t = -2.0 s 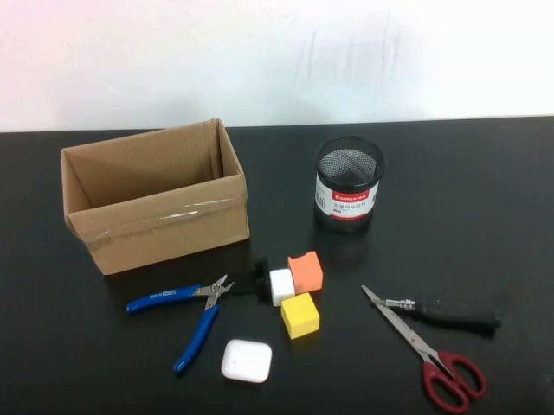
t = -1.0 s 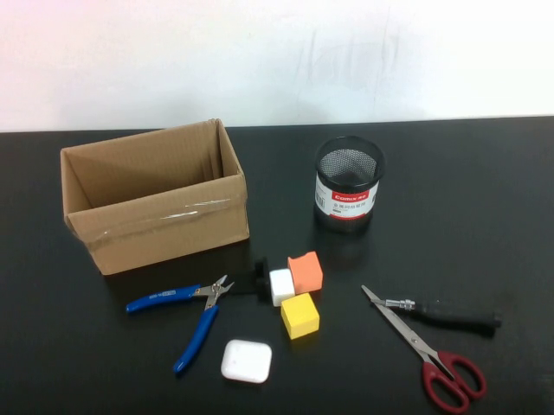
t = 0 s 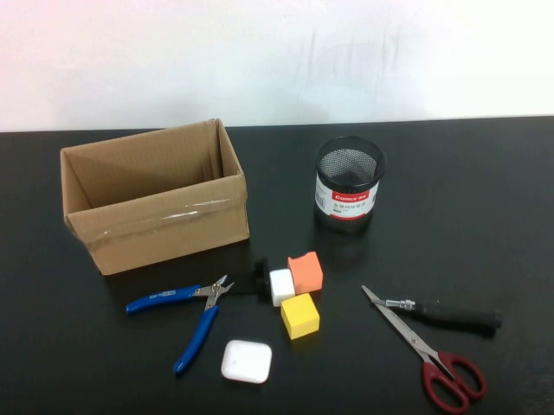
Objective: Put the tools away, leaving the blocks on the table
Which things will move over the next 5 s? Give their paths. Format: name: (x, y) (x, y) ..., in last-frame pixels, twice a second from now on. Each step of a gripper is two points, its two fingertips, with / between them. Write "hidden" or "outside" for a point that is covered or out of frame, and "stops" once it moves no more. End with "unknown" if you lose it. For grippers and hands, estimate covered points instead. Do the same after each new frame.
black-handled screwdriver: (443, 313) (443, 313) (443, 313) (443, 313) (443, 313) (443, 313) (443, 313) (443, 313) (443, 313) (457, 314) (415, 214)
robot's right gripper: outside outside outside outside outside (523, 239)/(524, 238) (456, 301)/(467, 265) (447, 320)/(453, 293) (441, 321)/(446, 299) (460, 313)/(460, 313) (423, 217)/(423, 217)

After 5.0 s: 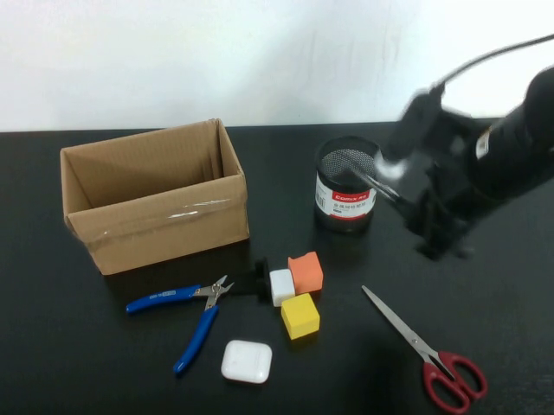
black-handled screwdriver: (415, 214) (288, 124) (208, 87) (197, 86) (260, 79) (313, 92) (332, 124) (349, 153) (359, 156) (347, 161) (347, 161)
robot's right gripper: (423, 217)/(423, 217) (288, 127)/(289, 126) (203, 87)/(203, 87) (177, 114)/(178, 113) (262, 39)/(262, 39) (319, 97)/(320, 97) (331, 129)/(342, 122) (331, 129)/(347, 120) (340, 78)/(345, 73) (346, 51)/(346, 50) outside

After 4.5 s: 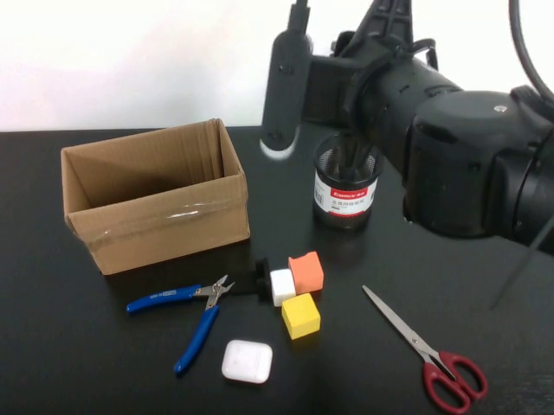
red-handled scissors: (431, 355) (431, 355) (431, 355) (431, 355) (431, 355) (432, 354) (435, 346) (438, 339) (393, 230) (273, 119) (220, 110)
robot's right gripper: (346, 51)/(346, 50) outside (438, 137)/(438, 137) (419, 271)/(435, 256) (410, 332)/(431, 313) (406, 339)/(426, 320) (411, 338)/(413, 336) (417, 328)/(417, 328) (385, 197)/(385, 197) (261, 70)/(261, 69) (145, 128)/(146, 128)

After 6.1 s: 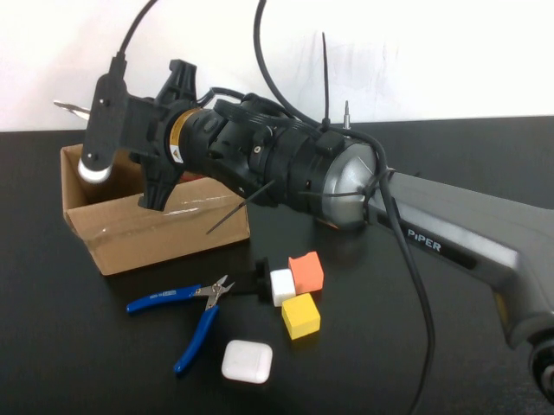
robot's right gripper: (133, 134)/(136, 122) (139, 140)/(143, 124) (201, 78)/(201, 77) (347, 145)/(348, 145) (440, 246)/(440, 246) (460, 241)/(460, 240) outside outside outside outside outside

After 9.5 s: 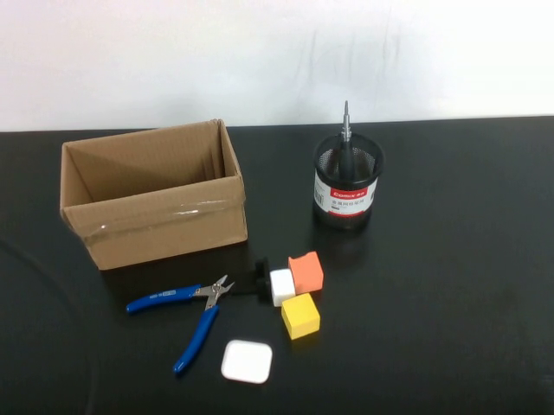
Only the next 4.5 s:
blue-handled pliers: (186, 315) (186, 315) (186, 315) (186, 315) (186, 315) (186, 316) (184, 304) (181, 293) (157, 229) (119, 130)
robot's left gripper: outside (89, 261)/(89, 261) (185, 288)/(186, 289) (202, 269)/(223, 298) (211, 277)/(231, 304) (212, 285)/(230, 310) (218, 292)/(223, 299) (218, 276)/(223, 283) (227, 203)/(233, 211) (166, 26)/(177, 33)

